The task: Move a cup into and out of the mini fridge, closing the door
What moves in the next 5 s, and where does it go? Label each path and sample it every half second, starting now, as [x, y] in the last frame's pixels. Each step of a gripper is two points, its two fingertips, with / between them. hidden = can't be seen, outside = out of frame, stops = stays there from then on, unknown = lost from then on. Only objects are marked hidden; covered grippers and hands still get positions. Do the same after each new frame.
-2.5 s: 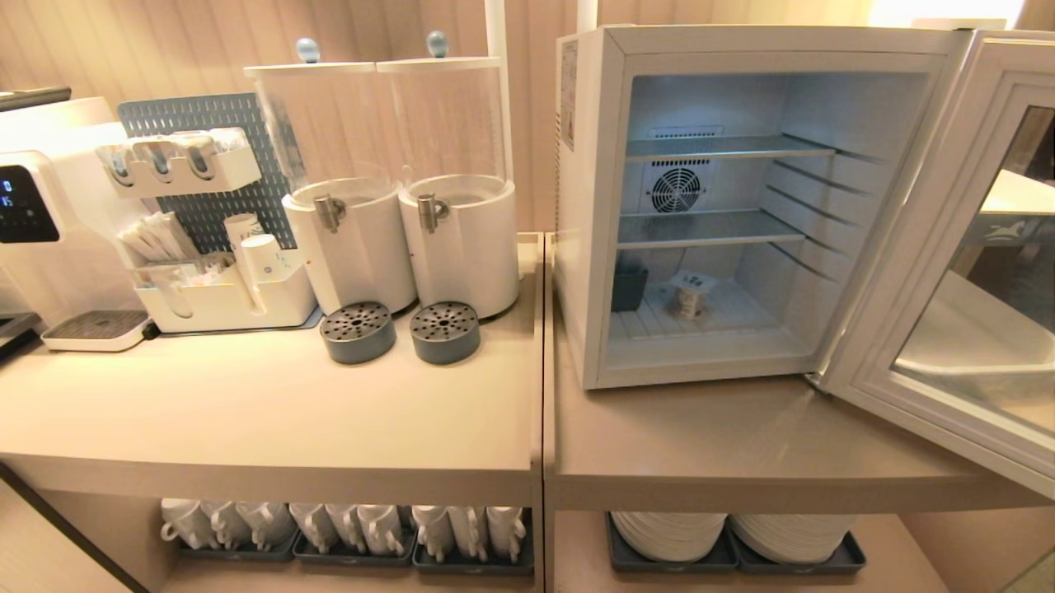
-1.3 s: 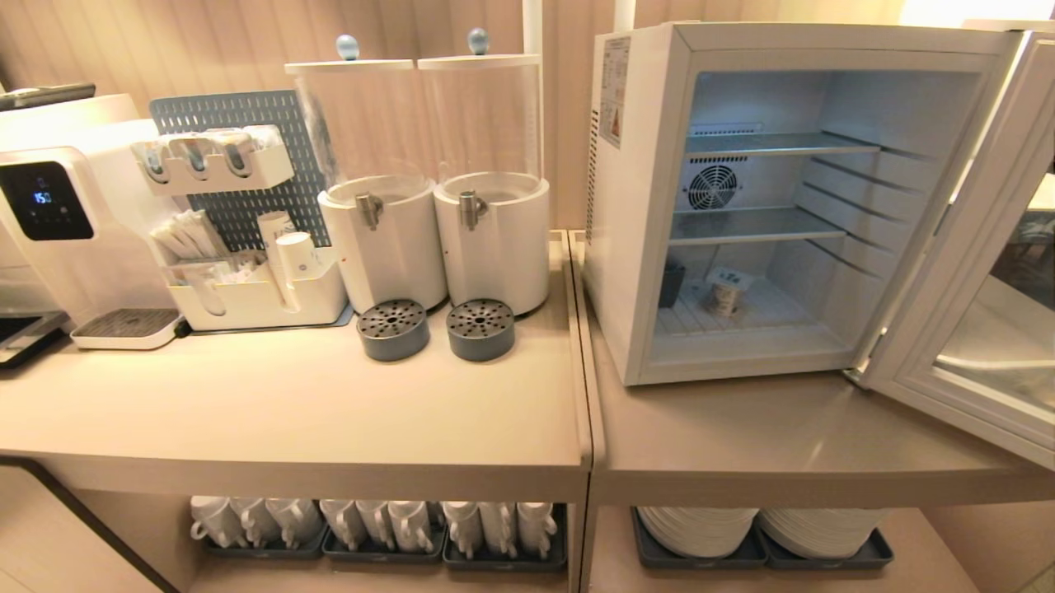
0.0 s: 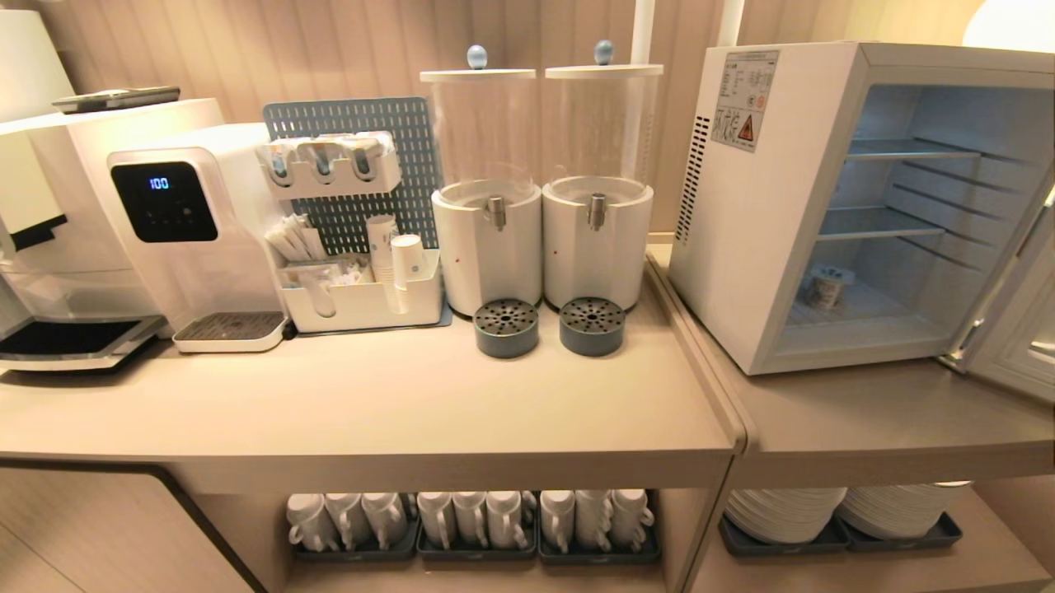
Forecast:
yogurt cup with orange-printed lid: hidden hidden hidden [1036, 249] [846, 324] [718, 346] [666, 369] [655, 381] stops
yogurt cup with blue-printed lid: [826, 288] [840, 288] [855, 287] [869, 287] stops
robot's right gripper: outside [749, 428]/outside outside [969, 260]/[986, 263] [787, 330]/[803, 324] [662, 334]/[682, 326] [626, 386]/[641, 374] [619, 391]/[632, 380] [624, 394]/[638, 383] [618, 396]/[643, 378] [618, 401]/[654, 375]

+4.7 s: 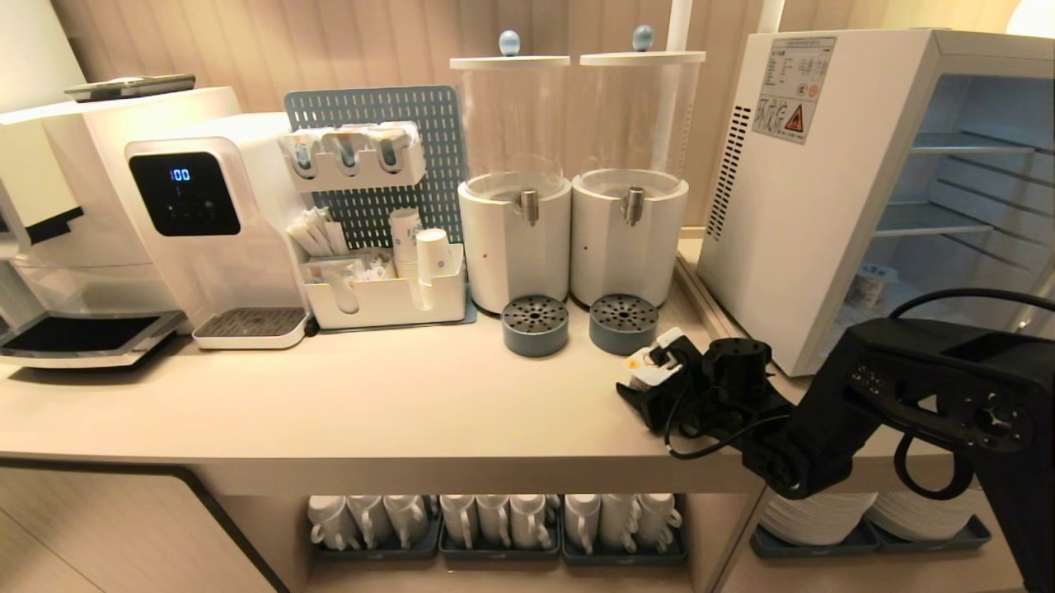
yogurt cup with orange-printed lid: [649, 379] [649, 379] [649, 379] [649, 379] [649, 379] [649, 379] [649, 379] [649, 379] [642, 379] [588, 382] [533, 385]
yogurt cup with blue-printed lid: [869, 287] [869, 287] [869, 287] [869, 287] [869, 287] [869, 287] [869, 287] [869, 287] [864, 288] [818, 288] [771, 290]
robot's right gripper: [616, 399]/[645, 378] [624, 403]/[663, 374] [678, 392]/[722, 360] [883, 364]/[885, 363] outside outside outside outside stops

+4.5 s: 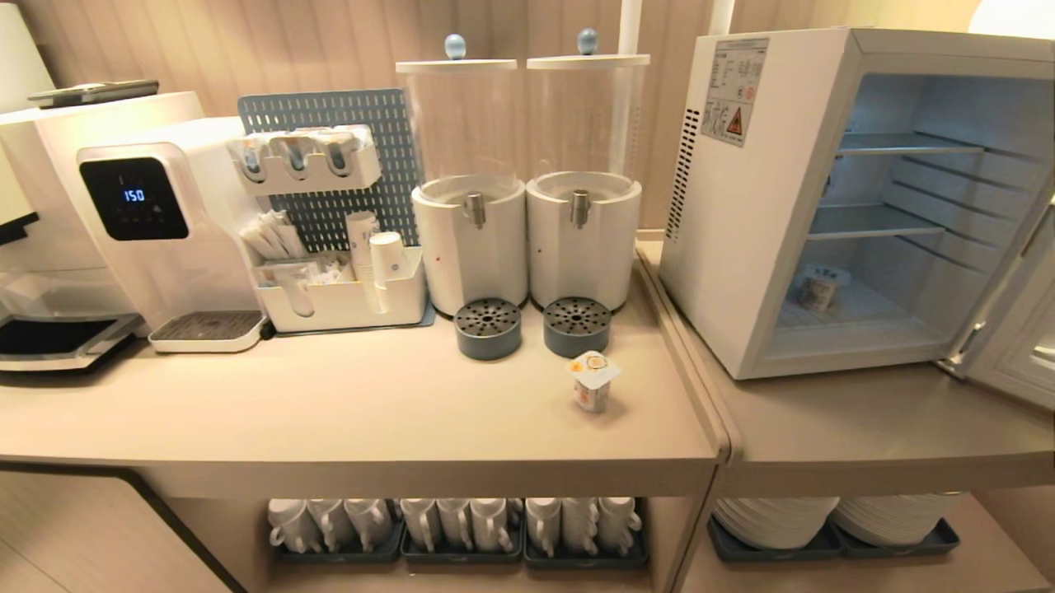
yogurt cup with orange-printed lid: [592, 382] [536, 385] [481, 387] [435, 397] [427, 429] stops
yogurt cup with blue-printed lid: [821, 288] [774, 289] [728, 291] [695, 297] [710, 315] [710, 316] [710, 316] [707, 315] [703, 306] stops
robot's right gripper: outside outside outside outside outside outside [937, 297]/[938, 296] [761, 398]/[782, 391] [719, 393]/[760, 380] [738, 375]/[790, 354] [717, 346]/[771, 328]

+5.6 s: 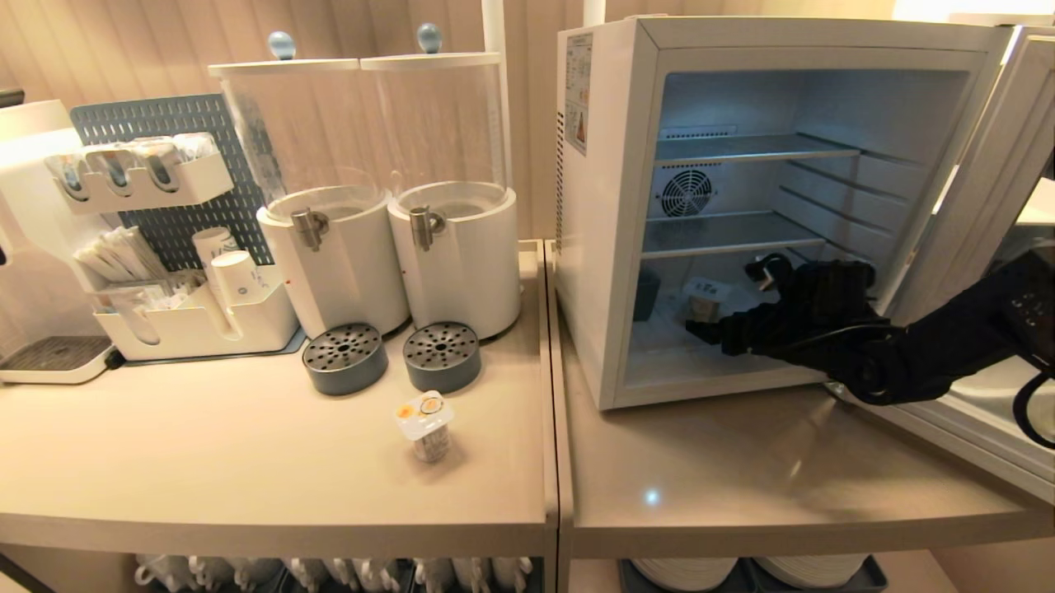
yogurt cup with blue-printed lid: [702, 301] [703, 302] [703, 303] [706, 303] [720, 308] [762, 320] [895, 323] hidden hidden hidden hidden
robot's right gripper: [683, 318]/[733, 307] [675, 311]/[726, 303] [673, 304]/[724, 296] [678, 298]/[715, 292] [693, 311]/[710, 308] [711, 313]/[730, 310] [800, 316]/[826, 312] outside outside outside outside

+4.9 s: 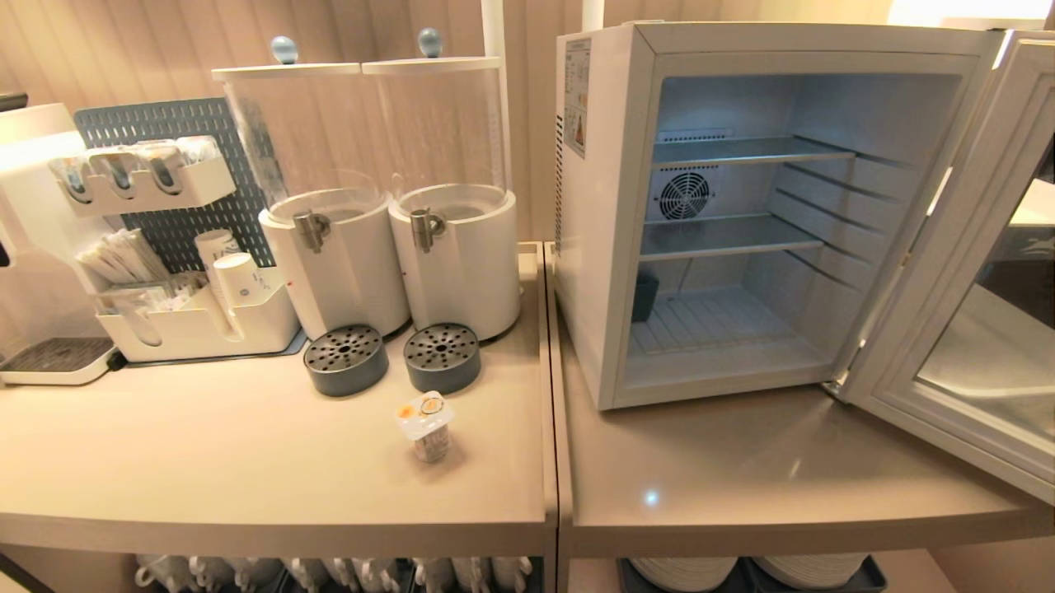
yogurt cup with orange-printed lid: [427, 427] [427, 427] [434, 399] [448, 375] [492, 374] [558, 372] [625, 370] [691, 368] [730, 367] stops
robot's right gripper: outside outside outside outside outside outside outside outside outside [756, 415]/outside outside

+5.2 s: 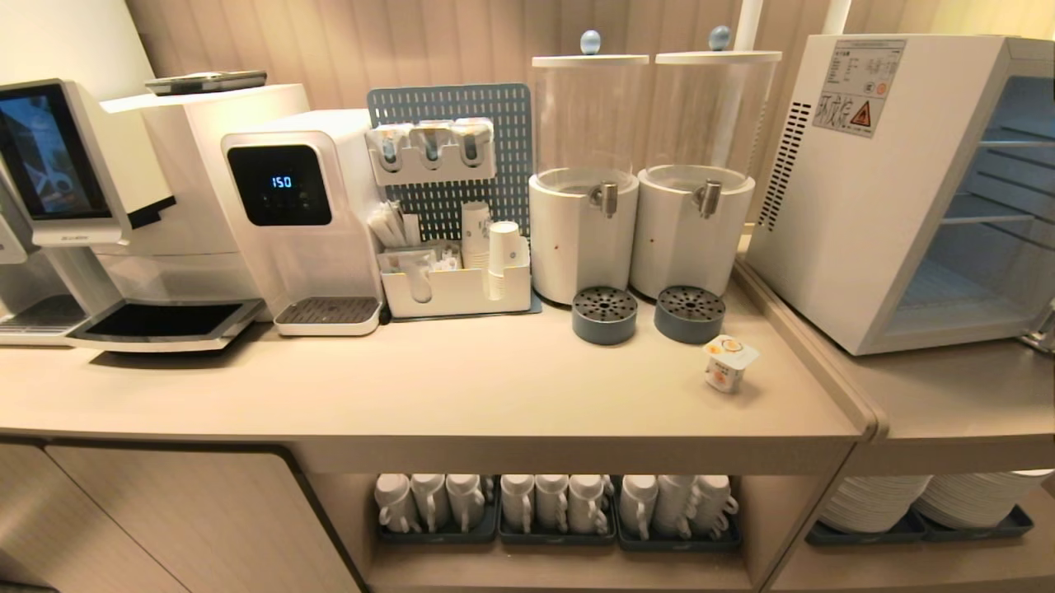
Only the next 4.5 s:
yogurt cup with blue-printed lid: hidden [859, 320] [766, 341] [690, 362] [655, 375] [638, 370] stops
robot's right gripper: outside [871, 304]/[883, 297] [703, 339]/[719, 329] [653, 378]/[669, 367] [626, 387]/[641, 377] [617, 379]/[631, 369] [610, 380]/[639, 363] [624, 399]/[664, 372] [681, 390]/[721, 363] [978, 345]/[981, 344]

